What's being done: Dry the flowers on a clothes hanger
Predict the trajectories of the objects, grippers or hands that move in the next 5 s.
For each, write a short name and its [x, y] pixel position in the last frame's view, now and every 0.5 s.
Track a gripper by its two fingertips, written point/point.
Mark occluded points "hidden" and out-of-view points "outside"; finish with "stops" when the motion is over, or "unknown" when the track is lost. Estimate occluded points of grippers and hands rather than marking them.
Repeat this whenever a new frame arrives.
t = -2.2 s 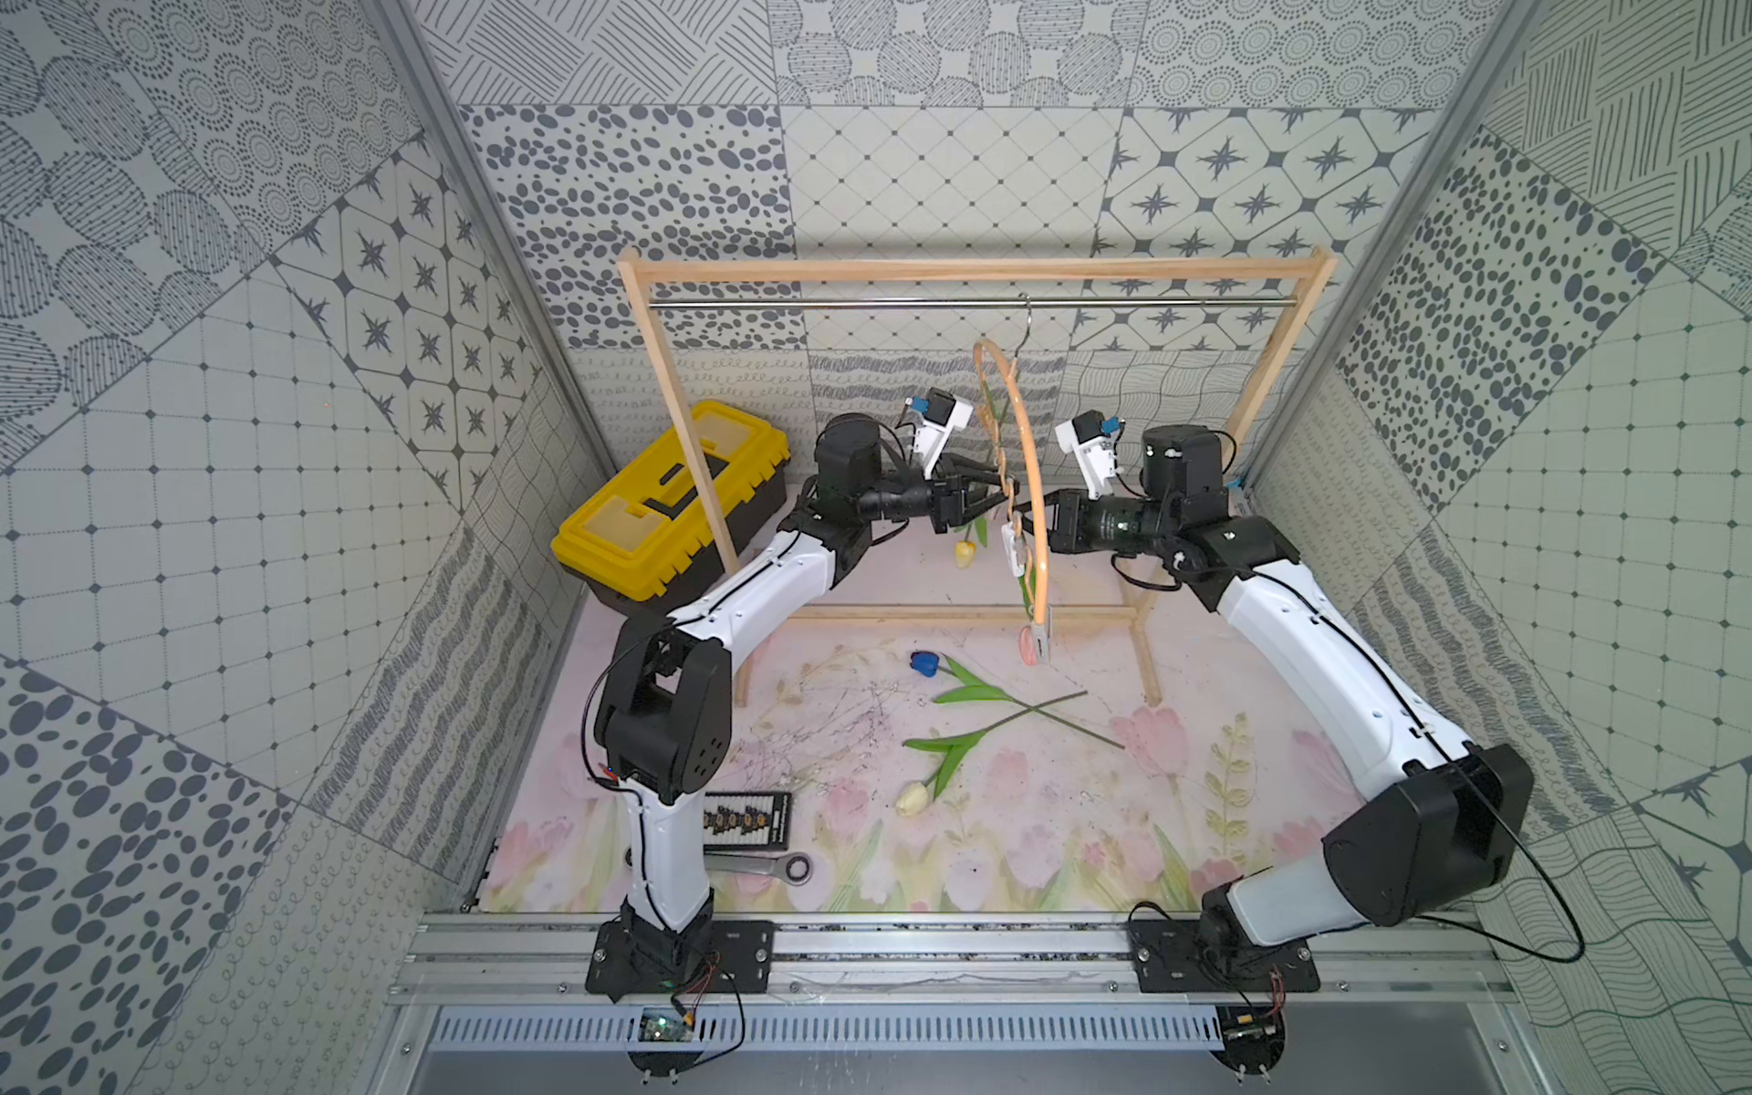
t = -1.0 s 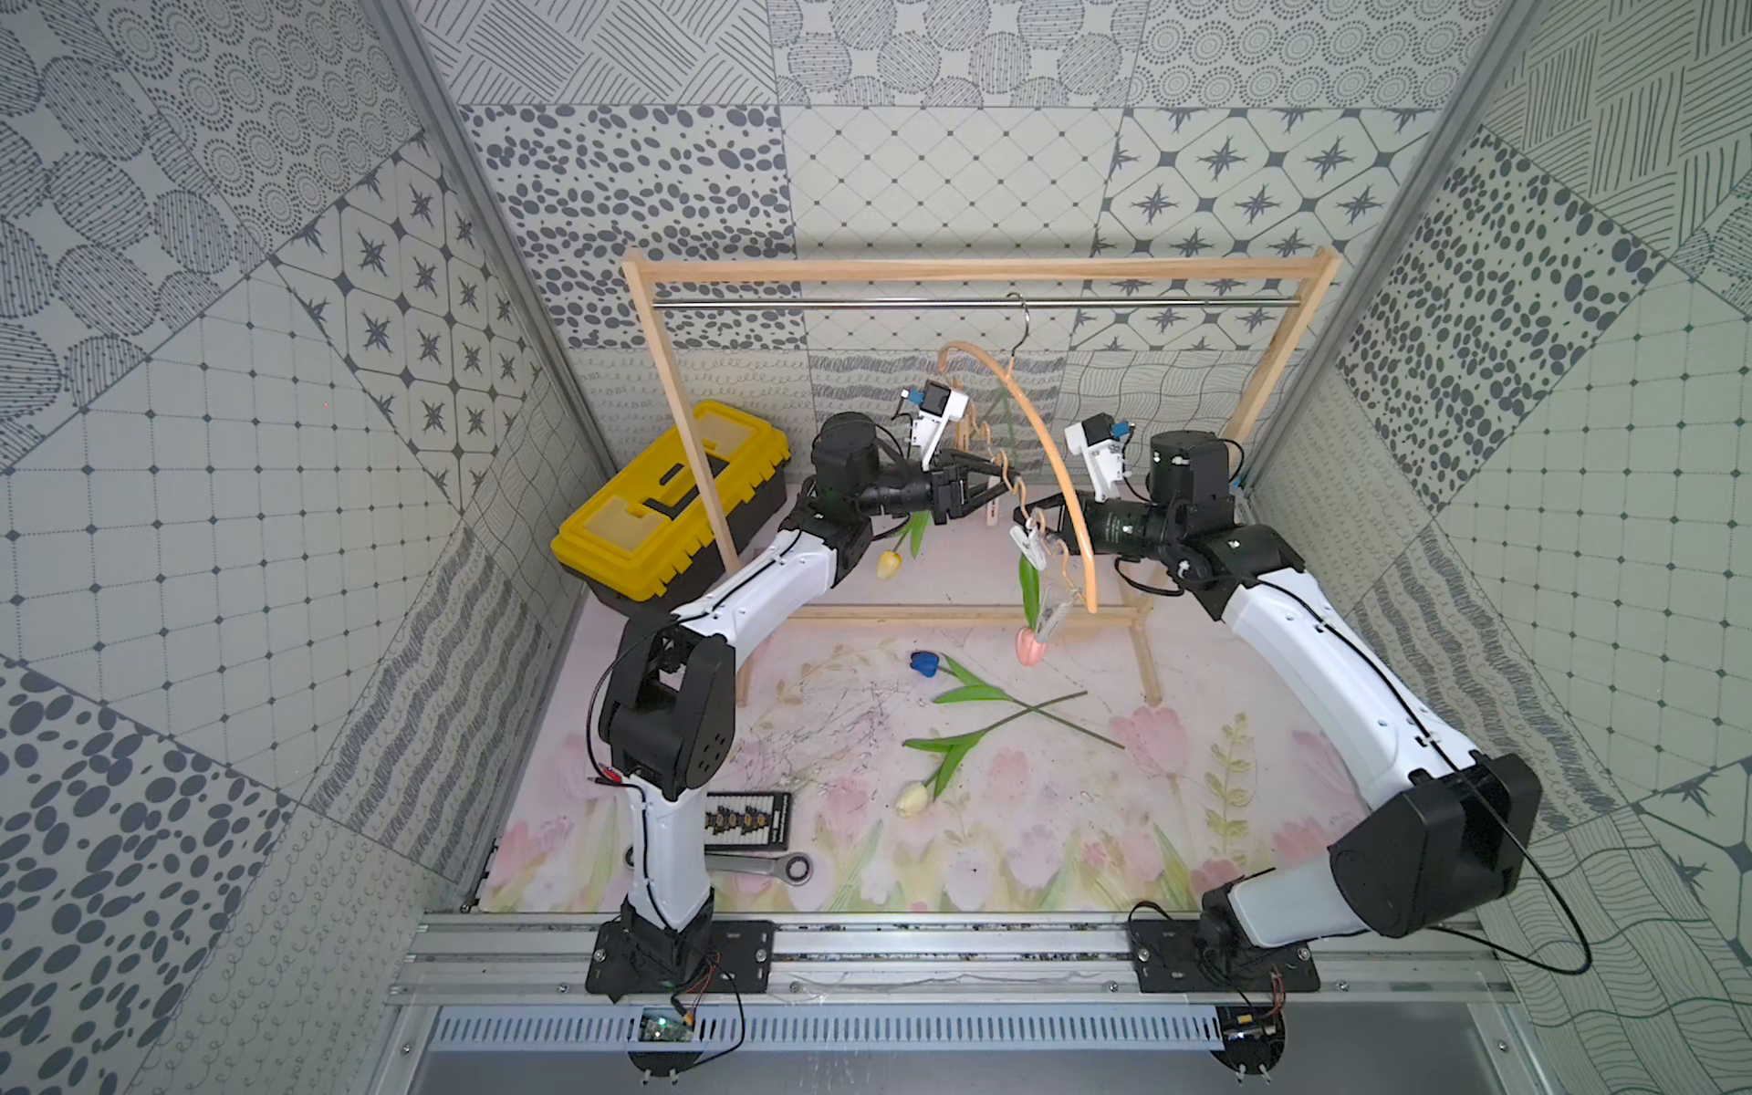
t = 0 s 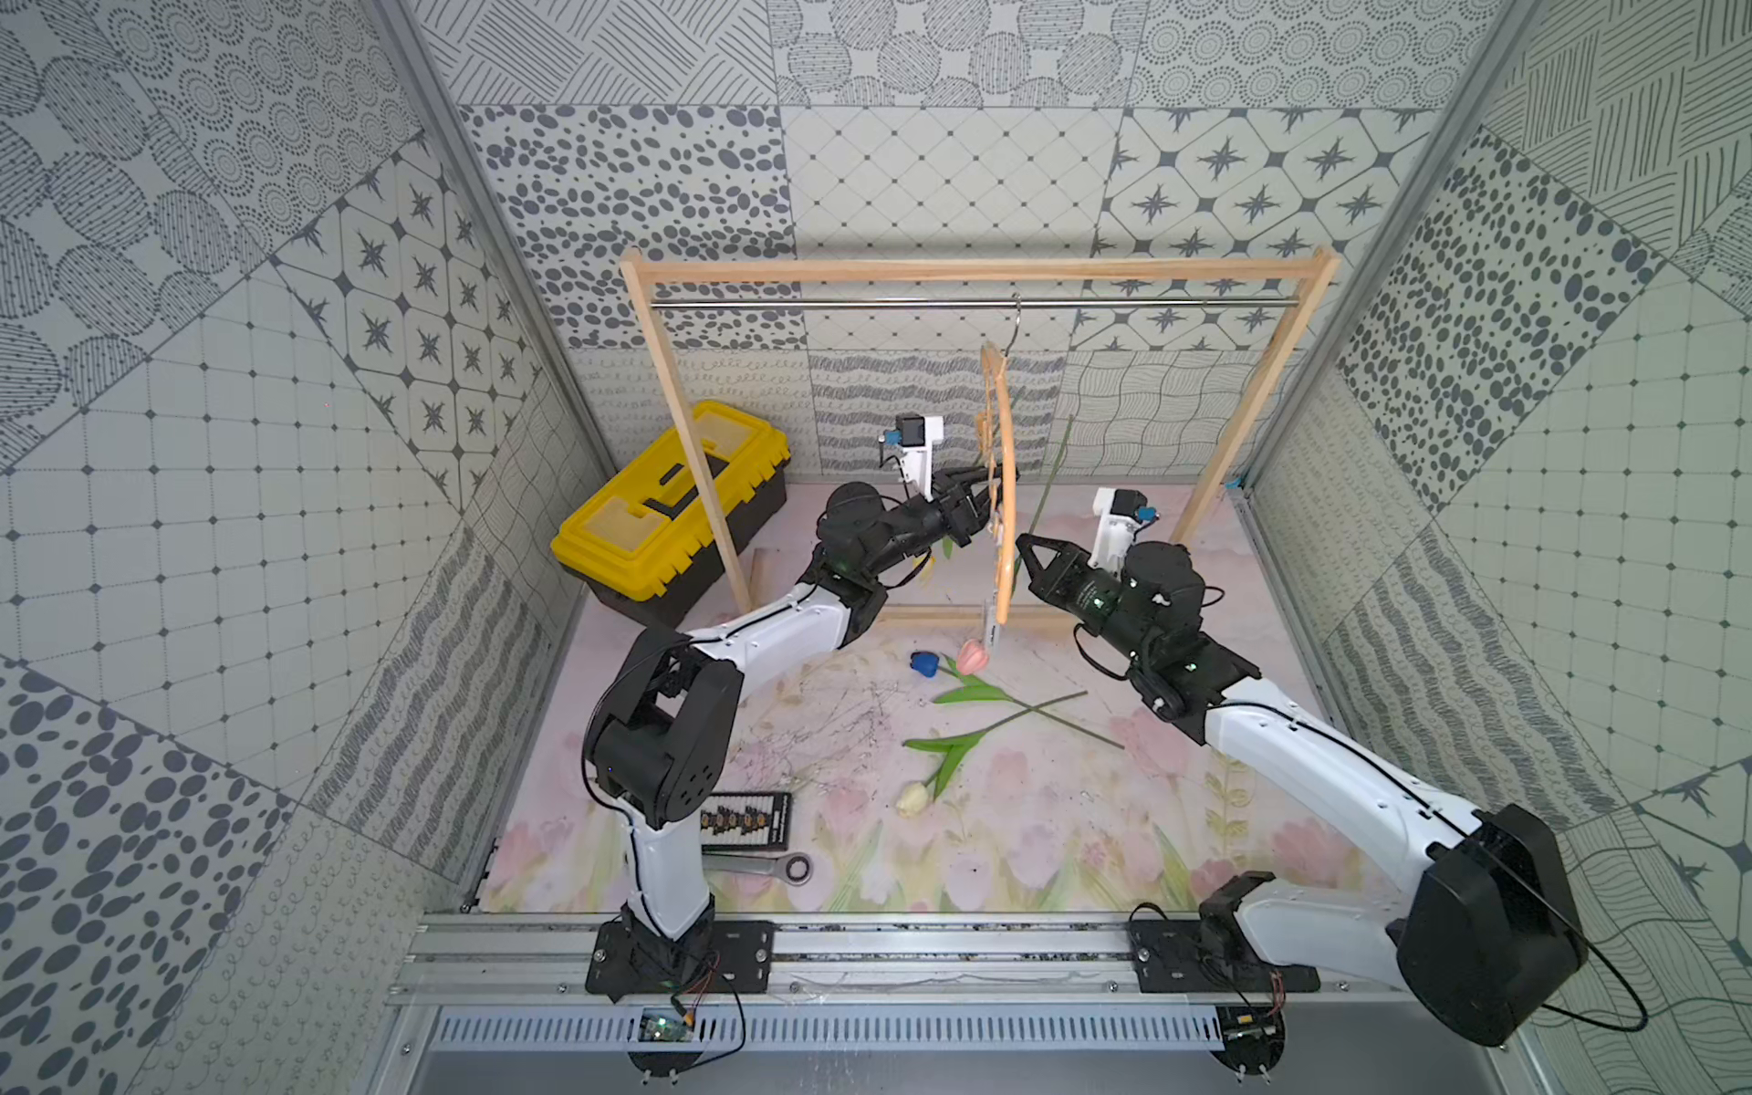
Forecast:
peach clip hanger: [1002, 474] [1018, 463] [1022, 459] [1029, 457] [1047, 451] [1039, 451] [1035, 450] [1029, 446] [1024, 471] [1007, 462] [1007, 463]
pink tulip: [1005, 569] [991, 578] [989, 580] [987, 584] [1010, 527] [982, 520] [990, 517] [988, 493] [999, 545] [986, 506] [1011, 507]
yellow tulip: [961, 501] [964, 493] [950, 495] [928, 497] [961, 485] [952, 493] [968, 487] [983, 468] [977, 515] [982, 476] [1018, 486]
robot's left gripper: [1011, 470]/[1017, 473] [1011, 469]/[1017, 472] [1011, 468]/[1017, 471] [1005, 470]/[1022, 477] [972, 495]/[998, 504] [977, 600]/[996, 615] [1022, 711]/[1031, 726] [1024, 707]/[1032, 731] [1034, 684]/[1038, 699] [1025, 675]/[1029, 698] [1020, 690]/[1022, 708]
robot's right gripper: [1019, 539]/[1021, 540] [994, 538]/[996, 539] [988, 542]/[990, 542] [984, 541]/[986, 541] [1041, 550]/[1064, 561] [1134, 634]/[1161, 651] [1134, 669]/[1161, 686] stops

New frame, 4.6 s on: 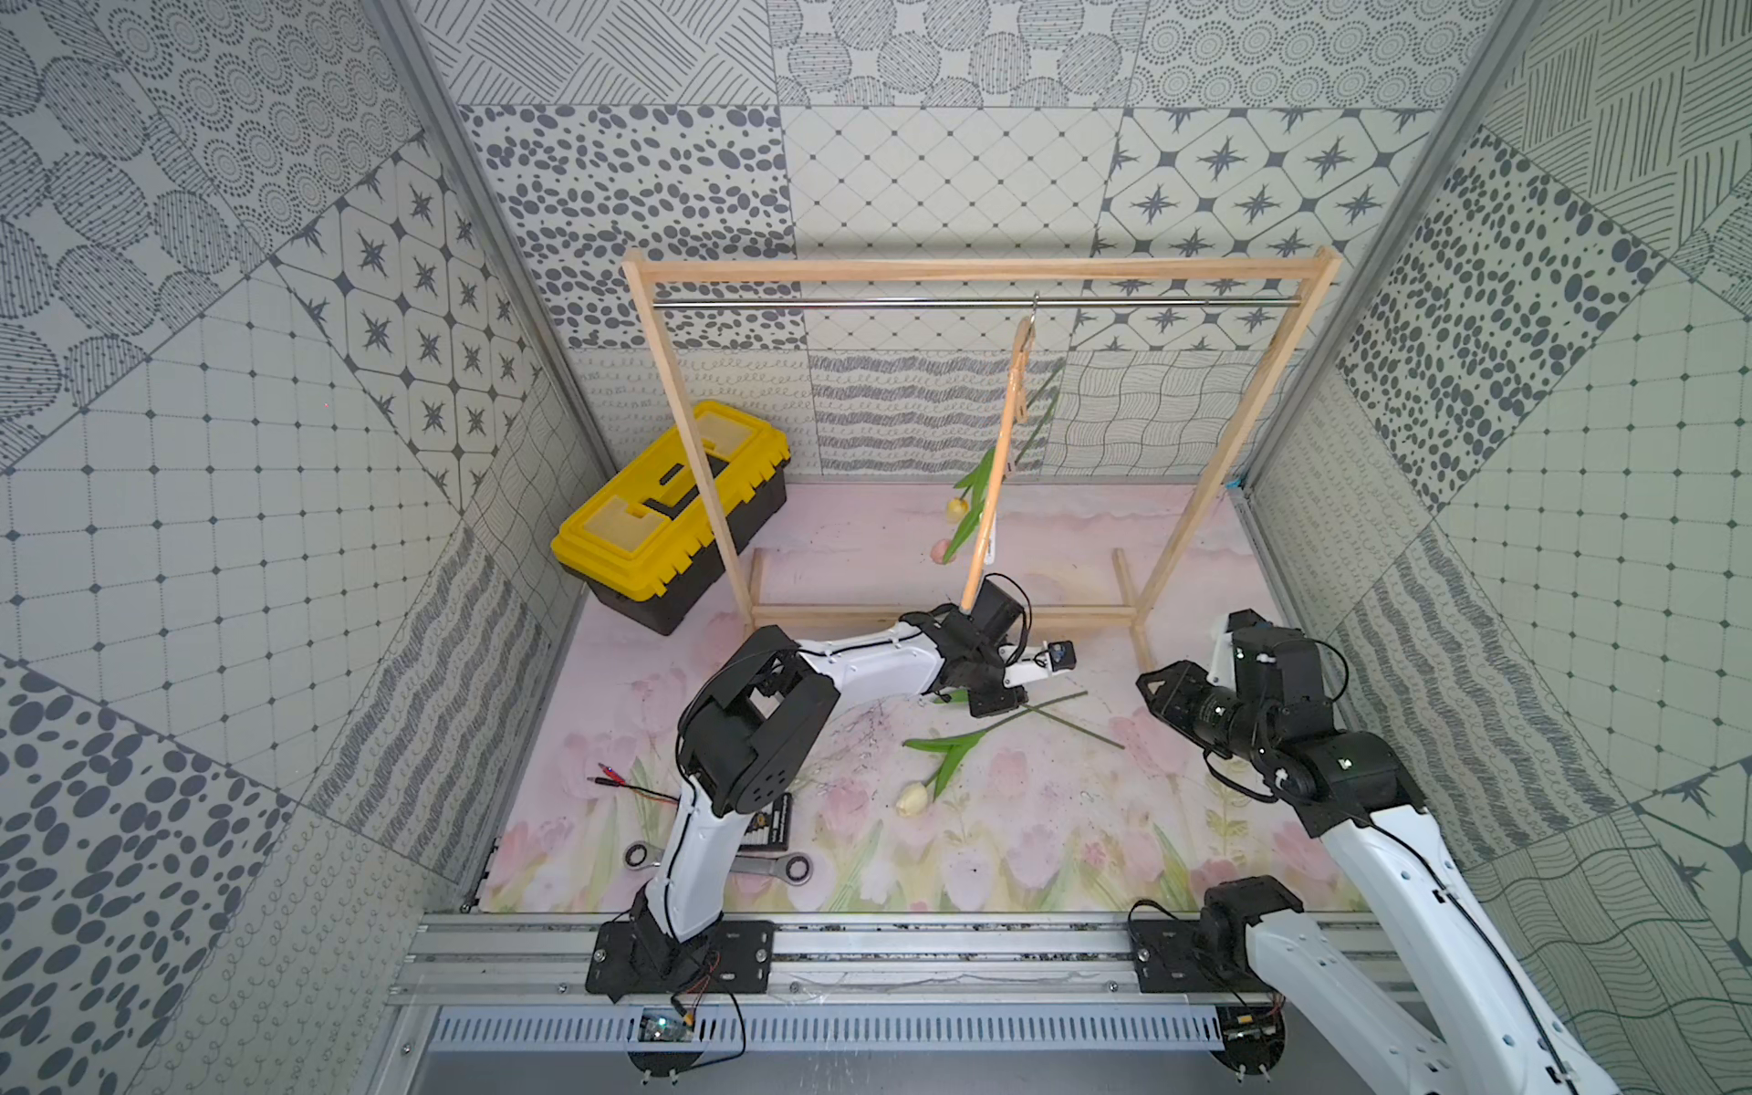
pink tulip: [983, 495] [1022, 511] [1013, 486] [1028, 511] [1018, 508] [1018, 516] [1018, 521] [1018, 523] [1012, 517] stops
blue tulip: [996, 693] [996, 693] [998, 696] [1012, 669] [1041, 693] [1050, 700] [1056, 689] [1059, 658] [1031, 632] [1008, 610] [1010, 610]
yellow tulip: [983, 465] [1030, 493] [1030, 470] [1035, 499] [1052, 474] [1062, 497] [1065, 508] [1060, 507] [1051, 492] [1044, 476] [1025, 477]
robot's left gripper: [1022, 681]/[1025, 702] [1018, 694]/[1021, 712] [1019, 699]/[1019, 700] [1036, 655]/[1037, 657] [1057, 666]/[1059, 666] [1070, 675]/[1071, 675] [1053, 678]/[1070, 678] [936, 703]/[966, 708] [796, 595]/[849, 591] [861, 510]/[894, 515] [969, 531]/[987, 557]
robot's right gripper: [1141, 679]/[1158, 692] [1143, 679]/[1159, 691] [1146, 678]/[1159, 688] [1109, 675]/[1122, 687] [1061, 669]/[1075, 678] [1066, 650]/[1075, 656] [1072, 646]/[1073, 648] [1067, 607]/[1069, 608] [1021, 563]/[1022, 563] [1005, 541]/[1007, 541] [1000, 542]/[1002, 542]

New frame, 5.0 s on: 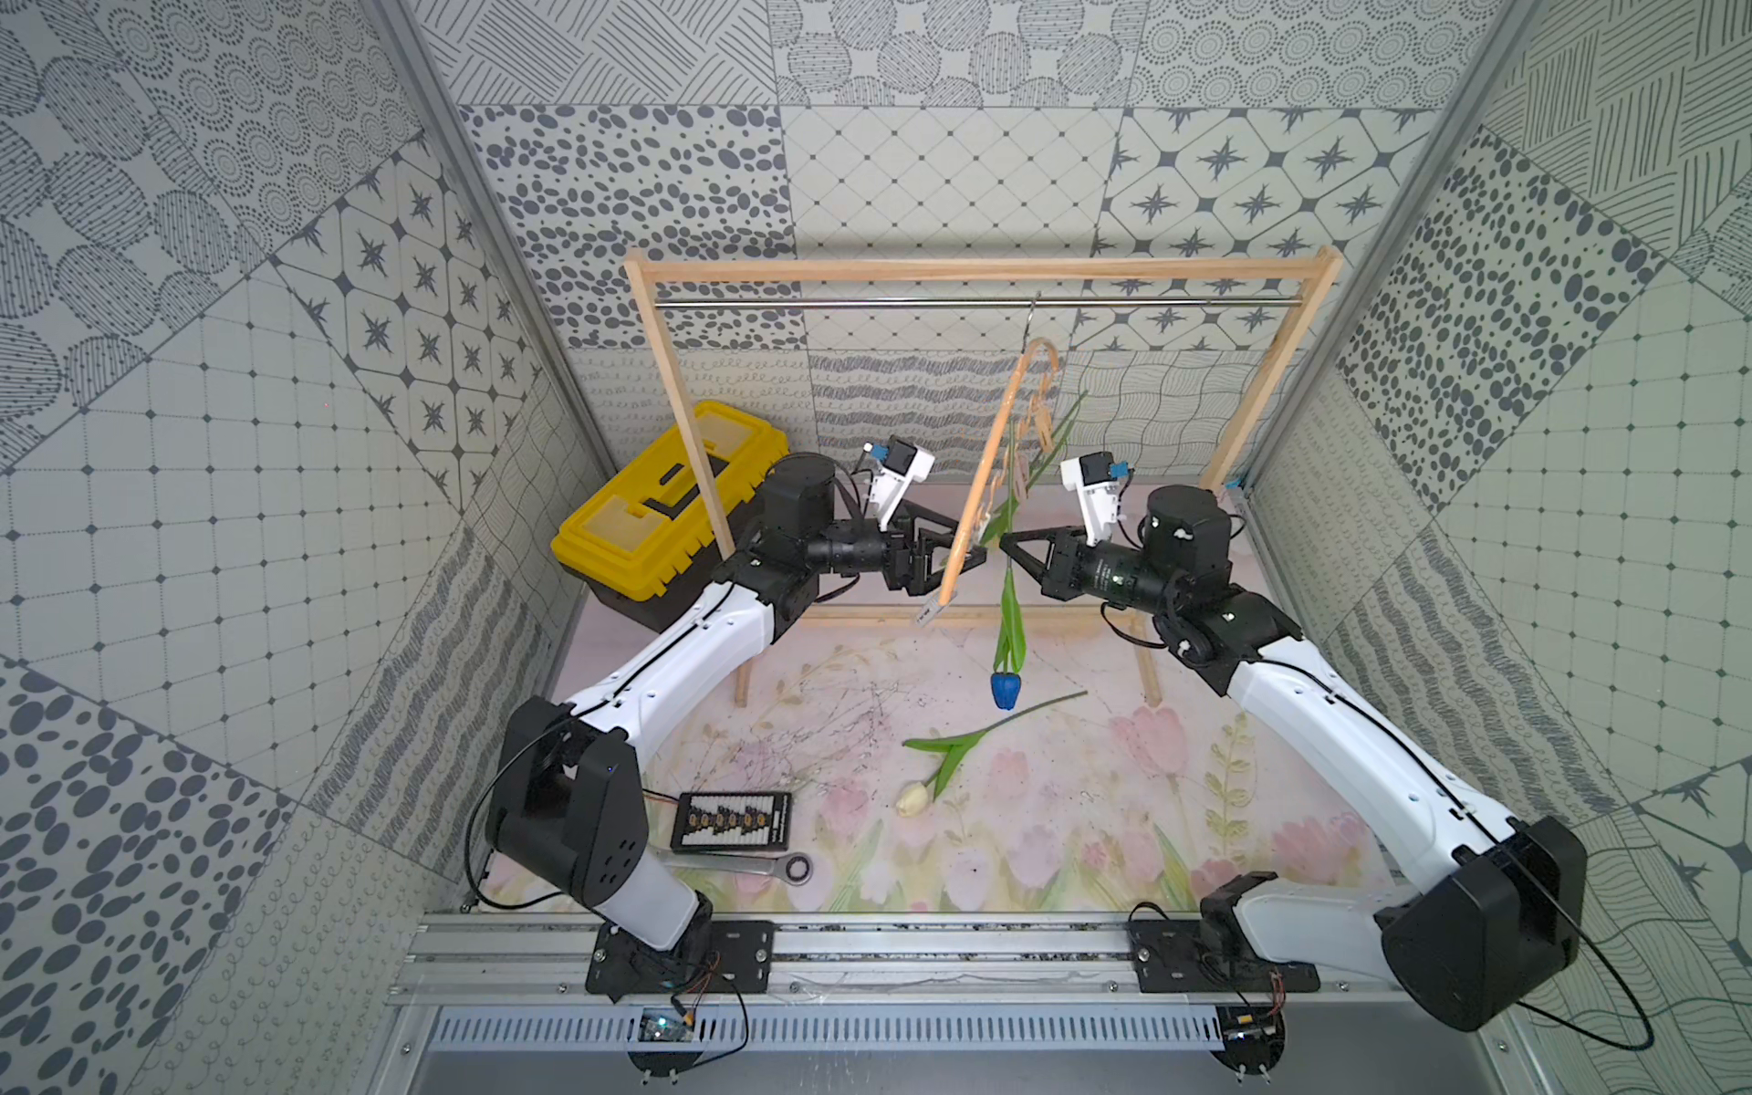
pink tulip: [1013, 506] [962, 523] [981, 521] [993, 516] [987, 512] [1005, 497] [1000, 493] [976, 501] [978, 504] [979, 510] [996, 513]
blue tulip: [1010, 610] [1008, 610] [1012, 615] [1015, 618] [1031, 601] [1027, 652] [1016, 678] [1004, 655] [1000, 648] [1000, 637] [997, 613]
yellow tulip: [1032, 476] [931, 488] [976, 488] [967, 489] [983, 486] [998, 481] [975, 475] [941, 468] [953, 468] [958, 472] [978, 482]
robot's left gripper: [964, 530]/[983, 555] [988, 528]/[1002, 557] [1006, 538]/[1016, 556] [1009, 541]/[1016, 553] [1011, 542]/[1017, 551] [1026, 542]/[1034, 549] [1037, 537]/[1047, 539] [1030, 533]/[1039, 533] stops
robot's right gripper: [1001, 542]/[1003, 542] [996, 540]/[998, 539] [994, 545]/[996, 545] [998, 544]/[1000, 544] [1026, 536]/[1028, 536] [1042, 582]/[1044, 582] [1034, 613]/[1036, 613] [1016, 588]/[1018, 588] [1017, 579]/[1019, 579] stops

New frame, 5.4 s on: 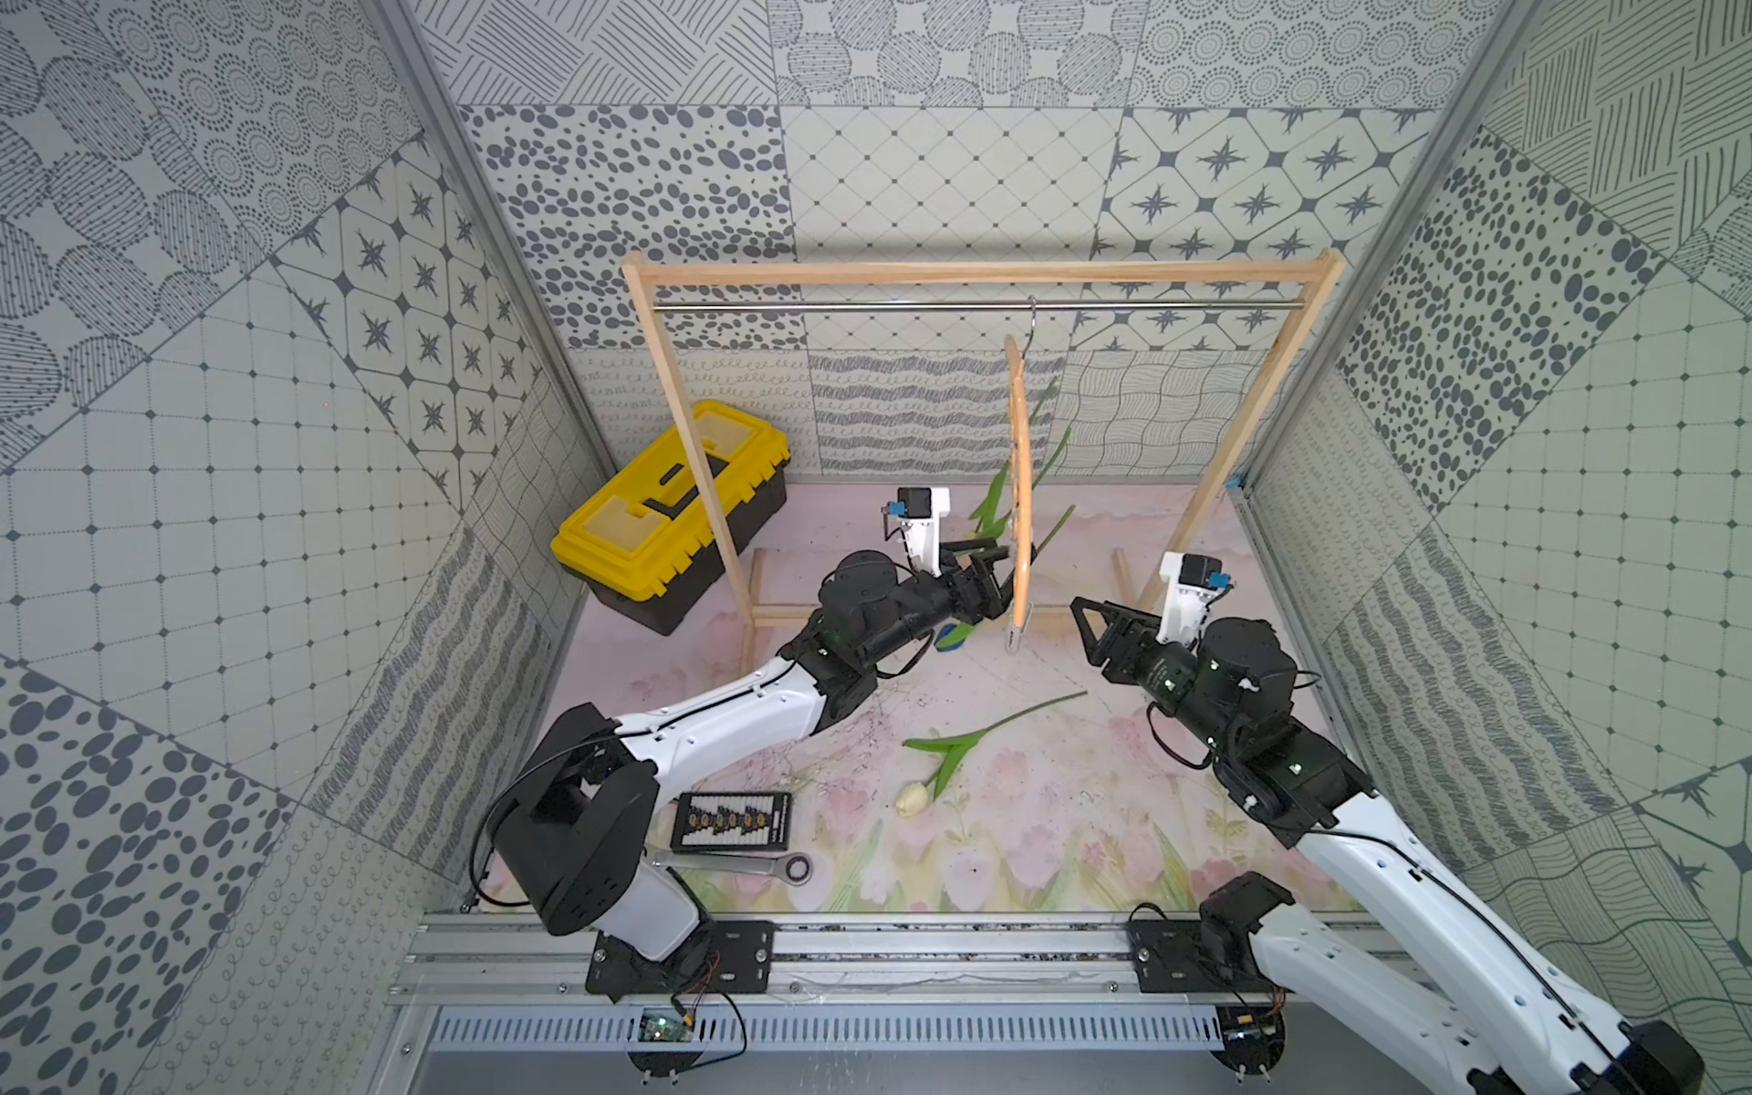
peach clip hanger: [1021, 474] [1024, 458] [1037, 455] stops
blue tulip: [994, 594] [1001, 579] [1017, 606] [1030, 592] [1040, 579] [1046, 572] [1044, 569] [1041, 576] [1038, 584] stops
white tulip: [975, 742] [975, 742] [975, 742] [975, 742] [975, 742] [975, 744] [973, 753] [1005, 762] [1022, 768] [1032, 769] [1086, 780]
yellow tulip: [994, 490] [966, 480] [956, 489] [944, 486] [927, 498] [918, 506] [921, 502] [923, 503] [929, 495] [925, 504] [938, 493]
robot's left gripper: [997, 543]/[1033, 551] [894, 592]/[951, 606] [907, 680]/[934, 690] [981, 712]/[1008, 735] [999, 716]/[1011, 731] [993, 726]/[1001, 736] [991, 737]/[992, 738] [1018, 722]/[1019, 723] [1037, 732]/[1038, 732] [1041, 728]/[1042, 728] [1023, 667]/[1057, 680]
robot's right gripper: [1075, 602]/[1102, 608] [1105, 671]/[1135, 680] [1112, 698]/[1138, 710] [1114, 704]/[1138, 718] [1118, 708]/[1134, 717] [1121, 709]/[1132, 715] [1103, 720]/[1111, 726] [1051, 709]/[1067, 721] [1032, 709]/[1043, 717] [1036, 704]/[1038, 706] [1088, 719]/[1091, 721]

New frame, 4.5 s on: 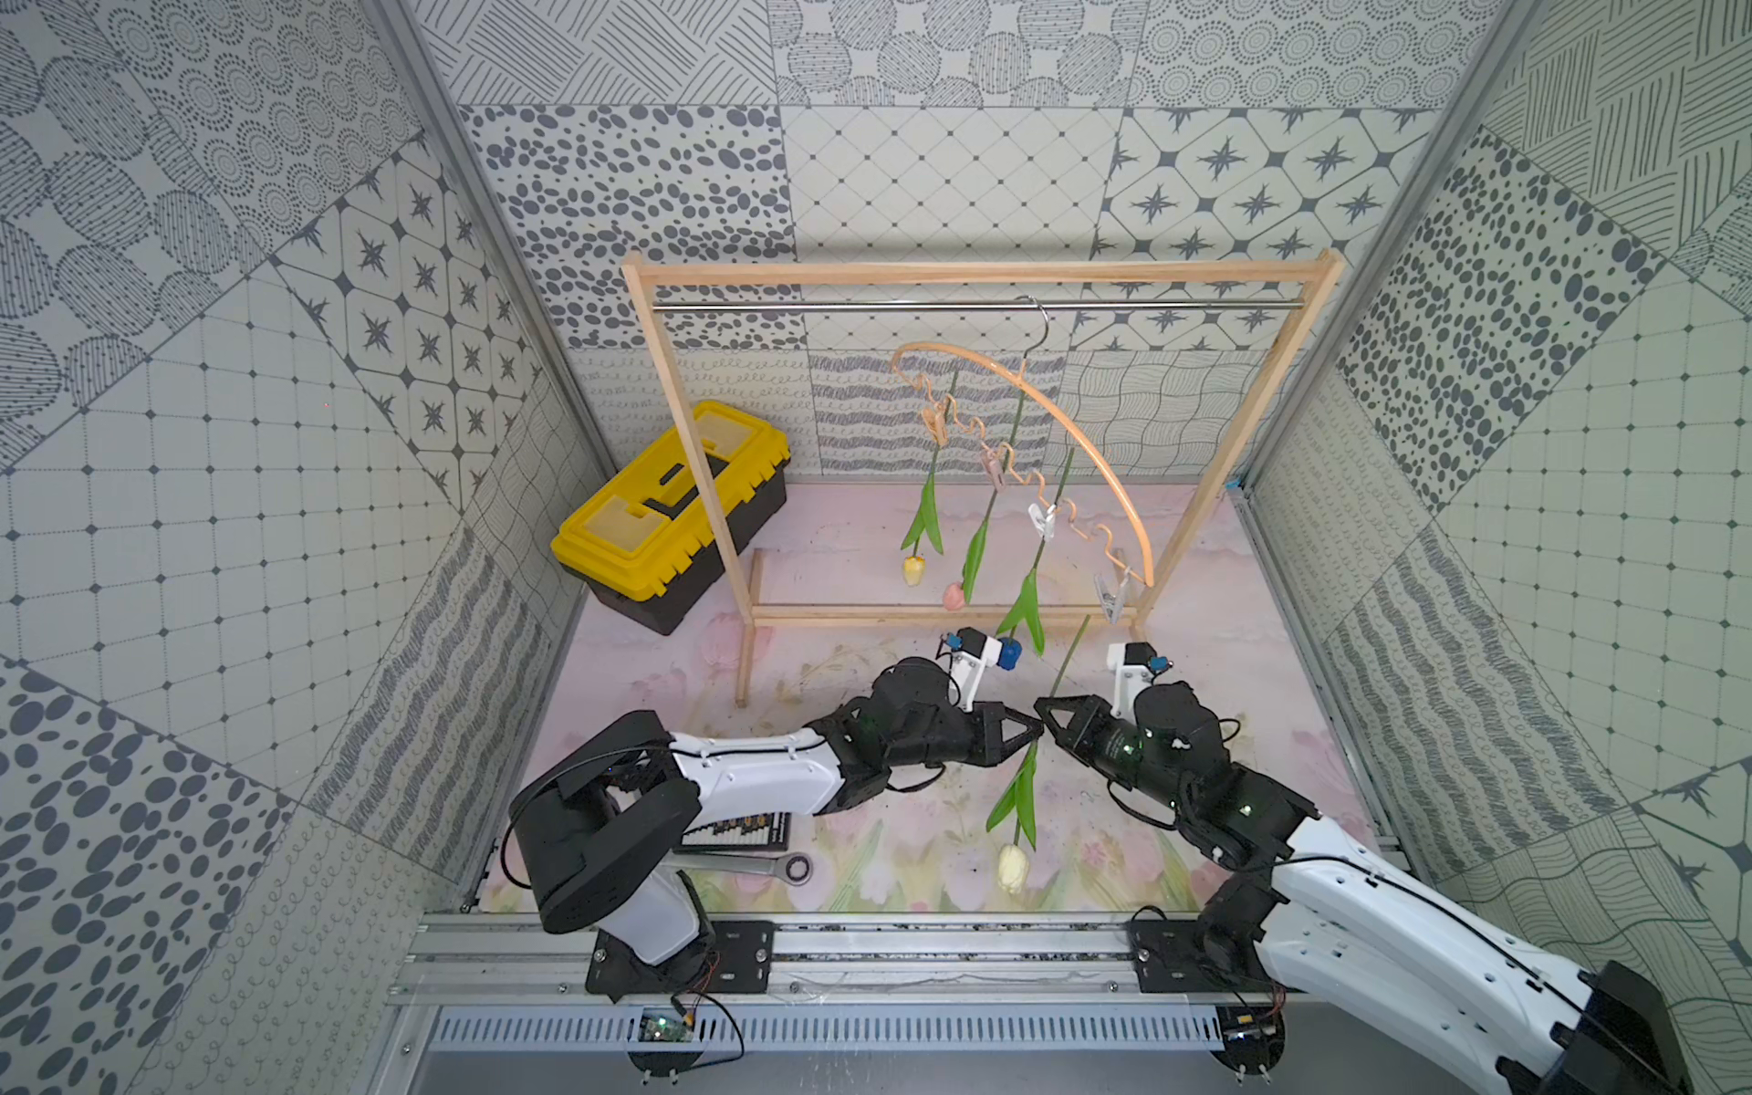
pink tulip: [983, 526] [985, 523] [991, 520] [989, 522] [988, 523] [998, 521] [1016, 511] [993, 523] [1009, 513] [984, 524] [1001, 515]
white tulip: [1032, 769] [1086, 780] [1109, 775] [1107, 775] [1104, 773] [1095, 767] [1083, 755] stops
yellow tulip: [925, 504] [938, 493] [936, 501] [941, 496] [946, 493] [956, 490] [989, 476] [961, 487] [968, 484] [941, 497] [950, 492]
robot's left gripper: [1041, 728]/[1042, 728] [1023, 666]/[1057, 680] [1059, 590]/[1094, 619] [1091, 608]/[1124, 644] [1102, 602]/[1122, 623] [1107, 607]/[1118, 621] [1113, 604]/[1121, 611] [1091, 611]/[1114, 625] [1092, 602]/[1115, 619] [1091, 592]/[1136, 631] [1069, 567]/[1120, 612]
robot's right gripper: [1036, 704]/[1038, 706] [1088, 719]/[1091, 721] [1113, 701]/[1116, 703] [1109, 701]/[1112, 702] [1103, 700]/[1106, 701] [1095, 693]/[1098, 694] [1084, 690]/[1087, 690] stops

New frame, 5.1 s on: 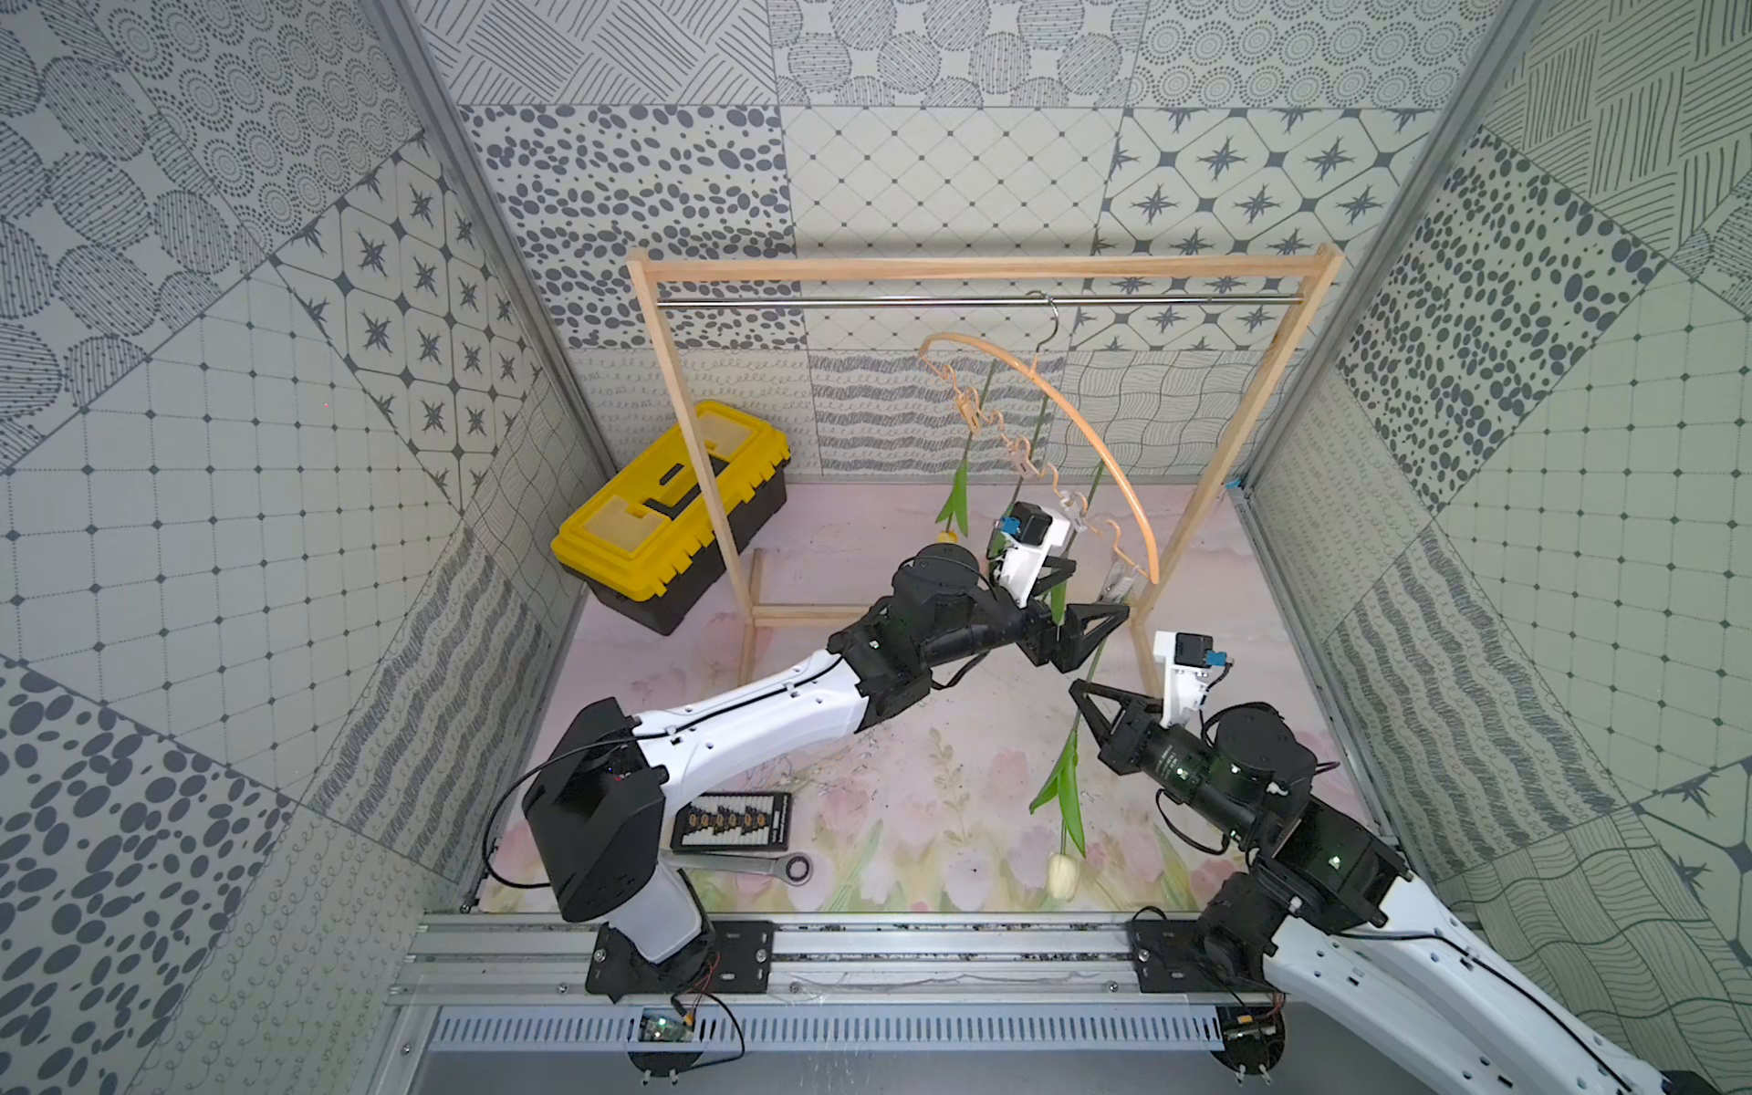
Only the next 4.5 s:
pink tulip: [1007, 512] [993, 511] [990, 506] [983, 506] [982, 506] [977, 509] [991, 523] [994, 515] [966, 501] [980, 521]
blue tulip: [1057, 572] [1028, 582] [1044, 568] [1036, 573] [1034, 577] [1026, 578] [1032, 589] [1035, 580] [1008, 562] [1037, 570]
white tulip: [1073, 756] [1079, 758] [1081, 755] [1077, 740] [1071, 721] [1073, 709] [1076, 712] [1084, 635] [1057, 644] [1100, 632]
yellow tulip: [955, 490] [943, 491] [924, 493] [915, 497] [934, 491] [928, 493] [945, 498] [953, 495] [924, 459] [934, 494]
robot's left gripper: [1077, 566]/[1126, 610] [1112, 556]/[1141, 586] [1121, 572]/[1130, 582] [1118, 576]/[1126, 585] [1119, 578]/[1127, 586] [1115, 578]/[1123, 587] [1102, 569]/[1128, 596] [1071, 566]/[1116, 608] [952, 595]/[1012, 639] [698, 609]/[775, 600]
robot's right gripper: [1071, 686]/[1074, 686] [1076, 688]/[1078, 688] [1090, 687]/[1093, 688] [1077, 678]/[1079, 678] [1076, 647]/[1078, 648] [1080, 637]/[1083, 637] [1082, 636]/[1085, 636] [1097, 658]/[1127, 662] [1170, 634]/[1224, 660] [1221, 646]/[1288, 689]

